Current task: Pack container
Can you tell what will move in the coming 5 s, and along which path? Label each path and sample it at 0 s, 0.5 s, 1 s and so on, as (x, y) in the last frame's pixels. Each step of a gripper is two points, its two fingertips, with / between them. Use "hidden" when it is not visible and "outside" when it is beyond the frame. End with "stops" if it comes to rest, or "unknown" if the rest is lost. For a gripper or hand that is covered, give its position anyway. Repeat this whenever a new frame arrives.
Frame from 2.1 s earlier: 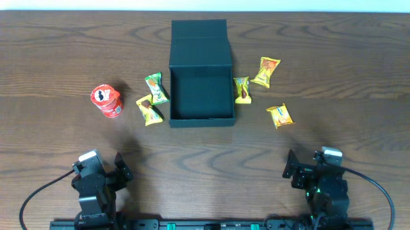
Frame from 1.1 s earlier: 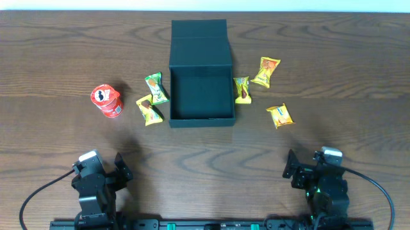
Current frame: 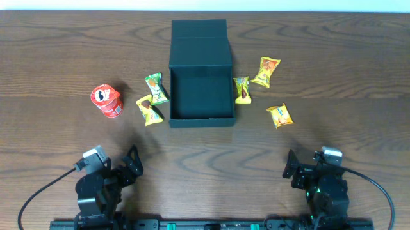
red chips can: (107, 101) (107, 101) (107, 101) (107, 101) (107, 101) (107, 101) (107, 101) (107, 99) (107, 97) (106, 95) (106, 88)
robot's left gripper: (109, 156)/(134, 146) (104, 151)/(130, 138) (93, 133)/(123, 124) (92, 120)/(121, 112) (95, 116)/(124, 109) (92, 110)/(119, 102) (91, 106)/(119, 97) (94, 105)/(120, 97) (95, 101)/(117, 95) (97, 100)/(117, 94) (97, 97)/(116, 91)

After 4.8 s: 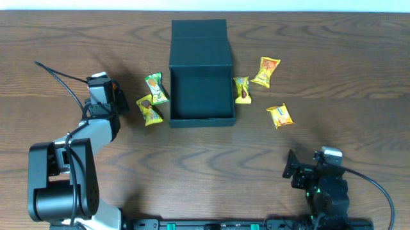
red chips can: (106, 93) (106, 83) (110, 79) (113, 78) (114, 78) (114, 78) (114, 78) (114, 78) (114, 78) (112, 76) (122, 69)
robot's left gripper: (97, 99)/(116, 94) (97, 93)/(116, 88) (100, 87)/(116, 83) (103, 86)/(123, 81) (89, 80)/(114, 73) (81, 75)/(105, 64) (95, 82)/(120, 70) (101, 86)/(126, 76) (105, 87)/(125, 79) (106, 87)/(123, 80) (101, 71)/(118, 64)

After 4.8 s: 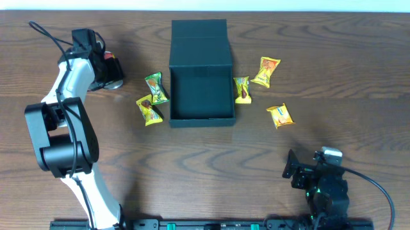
red chips can: (110, 70) (146, 67) (183, 64) (206, 81) (208, 92) (209, 100) (209, 105) (208, 108) stops
robot's left gripper: (103, 78)/(121, 71) (112, 48)/(130, 44) (170, 61)/(185, 73) (196, 72)/(206, 90) (202, 86)/(208, 105) (203, 91)/(205, 109) (205, 98)/(206, 116) (205, 95)/(206, 118) (202, 94)/(203, 119) (202, 61)/(202, 61) (195, 79)/(196, 79)

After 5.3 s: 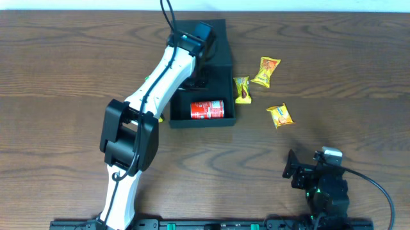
red chips can: (208, 109) (208, 109) (209, 109) (215, 109) stops
robot's left gripper: (193, 89)/(194, 89) (185, 98)/(186, 98) (190, 103)/(190, 103) (197, 106)/(197, 106) (198, 106)/(198, 106) (185, 53)/(186, 53) (139, 19)/(140, 19) (131, 17)/(132, 16) (119, 10)/(120, 10) (96, 16)/(96, 16) (92, 20)/(93, 20)
robot's right gripper: (291, 152)/(324, 157) (291, 152)/(324, 157) (291, 152)/(324, 157) (291, 152)/(324, 157) (291, 152)/(324, 157) (291, 152)/(324, 157) (291, 152)/(324, 157) (291, 139)/(318, 148) (305, 116)/(322, 129) (296, 65)/(327, 78) (275, 56)/(298, 76)

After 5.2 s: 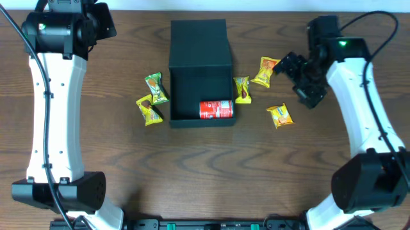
small yellow-orange biscuit packet: (280, 116) (280, 116) (280, 116) (280, 116) (280, 116) (280, 116) (280, 116) (280, 116) (280, 116) (279, 109) (271, 74)
robot's left gripper: (92, 20)/(93, 20) (92, 20)/(93, 20) (92, 21)/(93, 21) (95, 22)/(96, 21) (81, 22)/(111, 17) (76, 22)/(115, 17) stops
robot's right gripper: (275, 77)/(298, 102) (268, 92)/(288, 114) (268, 110)/(291, 130) (270, 104)/(289, 127) (271, 103)/(289, 126) (269, 103)/(286, 126) (269, 105)/(285, 127) (275, 106)/(288, 125) (276, 108)/(287, 123) (277, 109)/(286, 122) (276, 89)/(285, 99)

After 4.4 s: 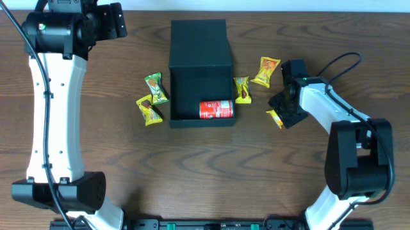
small yellow-orange biscuit packet: (281, 116) (273, 81) (260, 58) (225, 80) (191, 102) (185, 109) (185, 111) stops
robot's left gripper: (76, 21)/(115, 17) (75, 21)/(115, 17) (38, 34)/(77, 24) (33, 39)/(72, 28) (33, 40)/(72, 29) (33, 40)/(72, 29) (33, 40)/(72, 29) (33, 40)/(72, 29) (33, 40)/(72, 28) (49, 50)/(85, 40) (64, 55)/(96, 46)
robot's right gripper: (277, 109)/(286, 122) (276, 101)/(285, 111) (239, 43)/(252, 50) (184, 84)/(198, 85) (178, 102)/(192, 101) (179, 107)/(193, 106) (178, 110)/(191, 109) (174, 110)/(195, 109) (181, 63)/(214, 64) (255, 55)/(279, 64) (256, 70)/(270, 76)

